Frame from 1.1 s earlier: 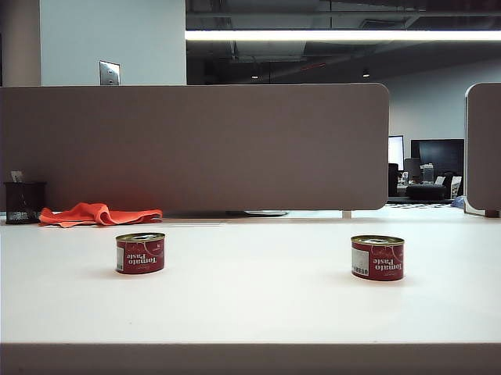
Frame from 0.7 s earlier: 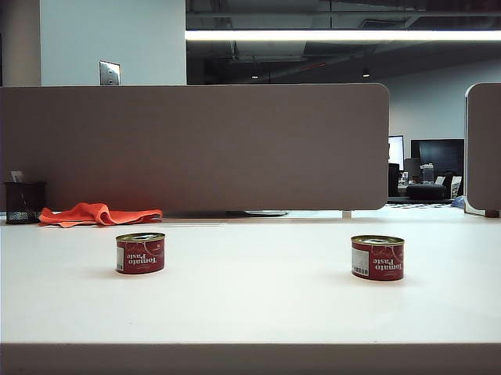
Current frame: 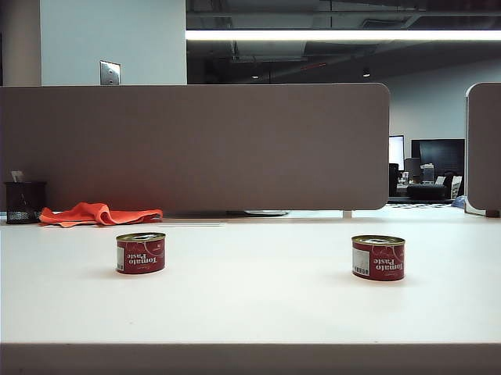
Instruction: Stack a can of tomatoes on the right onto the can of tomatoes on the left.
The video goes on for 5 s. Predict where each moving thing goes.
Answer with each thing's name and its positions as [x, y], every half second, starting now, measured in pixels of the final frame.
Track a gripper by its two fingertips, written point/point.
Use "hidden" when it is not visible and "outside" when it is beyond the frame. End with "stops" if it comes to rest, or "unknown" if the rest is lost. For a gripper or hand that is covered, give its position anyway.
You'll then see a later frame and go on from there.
red tomato paste can: [377, 258] [377, 258] [377, 258] [377, 258] [377, 258] [379, 258] [379, 249] [341, 205] [202, 143] [143, 213] [142, 215]
robot's left gripper: outside outside outside [46, 3]/[46, 3] [51, 1]/[51, 1] [51, 2]/[51, 2] [50, 2]/[50, 2] [51, 2]/[51, 2] [51, 2]/[51, 2] [44, 10]/[44, 10] [44, 10]/[44, 10]
robot's right gripper: outside outside [455, 8]/[456, 9] [376, 140]/[426, 139] [349, 202]/[400, 202] [354, 245]/[406, 241] [362, 255]/[405, 251] [330, 198]/[363, 199] [146, 132]/[183, 134] [122, 213]/[161, 207] [119, 216]/[159, 210]

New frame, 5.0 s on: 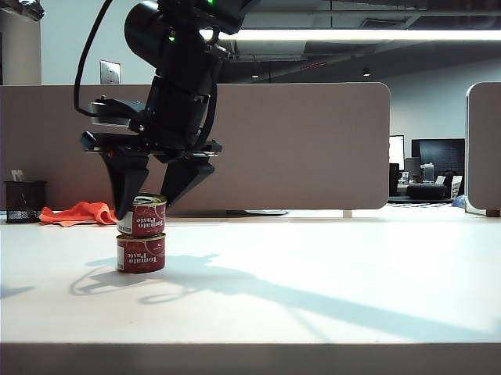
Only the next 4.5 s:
robot's left gripper: [44, 10]/[44, 10] [44, 10]/[44, 10] [2, 1]/[2, 1] outside outside outside outside stops
robot's right gripper: [119, 216]/[159, 210] [119, 201]/[168, 195] outside outside outside outside outside outside outside unknown

